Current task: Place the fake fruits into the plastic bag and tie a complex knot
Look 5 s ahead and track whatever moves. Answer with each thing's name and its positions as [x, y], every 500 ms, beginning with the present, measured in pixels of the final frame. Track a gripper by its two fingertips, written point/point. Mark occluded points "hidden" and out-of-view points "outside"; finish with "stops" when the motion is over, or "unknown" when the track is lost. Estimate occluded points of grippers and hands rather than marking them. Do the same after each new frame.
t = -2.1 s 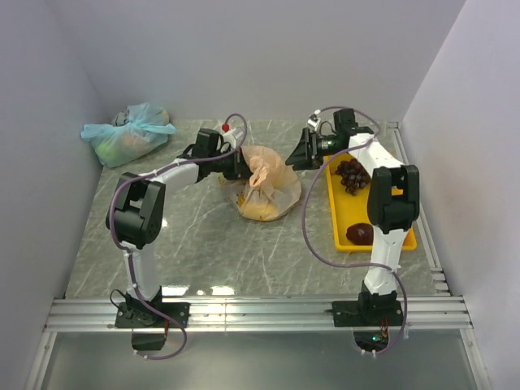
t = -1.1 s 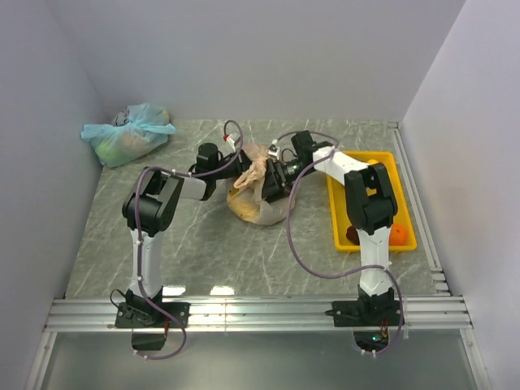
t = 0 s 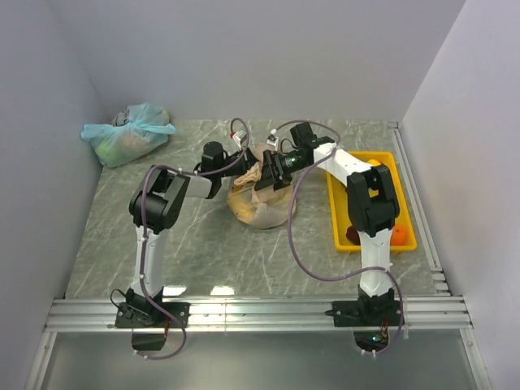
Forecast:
robot's right gripper: [254, 189]/[264, 192] [264, 179]/[274, 179] [287, 158]/[290, 159] [266, 179]/[273, 181] [251, 173]/[257, 177] [261, 174]/[267, 179] [273, 177]/[279, 184] [245, 171]/[249, 177] [254, 175]/[256, 182] [288, 168]/[292, 171] [278, 173]/[282, 175]

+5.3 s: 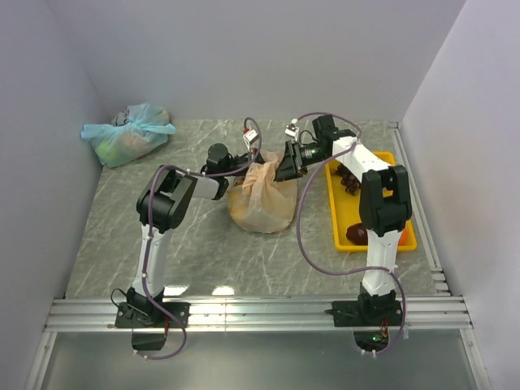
robot's left gripper: [283, 179]/[283, 179] [283, 180]/[283, 180] [283, 181]/[283, 181] [281, 184]/[281, 183] [282, 177]/[282, 177] [280, 180]/[280, 180] [276, 180]/[276, 180] [232, 156]/[240, 163] [247, 185]/[254, 202] [249, 176]/[257, 189] [248, 172]/[248, 172]
robot's right gripper: [273, 179]/[275, 180] [275, 172]/[277, 176] [275, 173]/[276, 174] [277, 175]/[277, 175] [274, 176]/[277, 178] [275, 178]/[276, 179] [277, 176]/[277, 176] [280, 178]/[280, 178] [280, 176]/[280, 176] [280, 177]/[280, 177] [285, 172]/[285, 172]

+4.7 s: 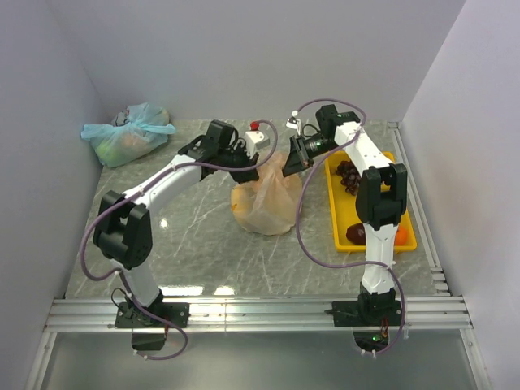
orange plastic bag: [266, 194] [270, 193] [263, 191] [258, 197] [259, 197] [259, 197] [260, 195] [255, 195] [252, 194] [248, 193] [245, 198]
robot's left gripper: [258, 177]/[258, 178] [237, 172]/[237, 172] [207, 169]/[207, 169] [202, 187]/[202, 187] [207, 167]/[223, 181] [210, 167]/[219, 187] [225, 183]/[225, 183] [203, 168]/[203, 168] [201, 190]/[201, 190] [195, 191]/[195, 191] [149, 161]/[172, 170]
robot's right gripper: [281, 176]/[281, 176] [289, 172]/[289, 172] [293, 166]/[293, 166] [306, 189]/[306, 189] [306, 185]/[315, 175] [292, 193]/[297, 177] [296, 189]/[296, 189] [291, 174]/[291, 174] [295, 185]/[295, 185] [296, 195]/[296, 195] [317, 183]/[328, 172]

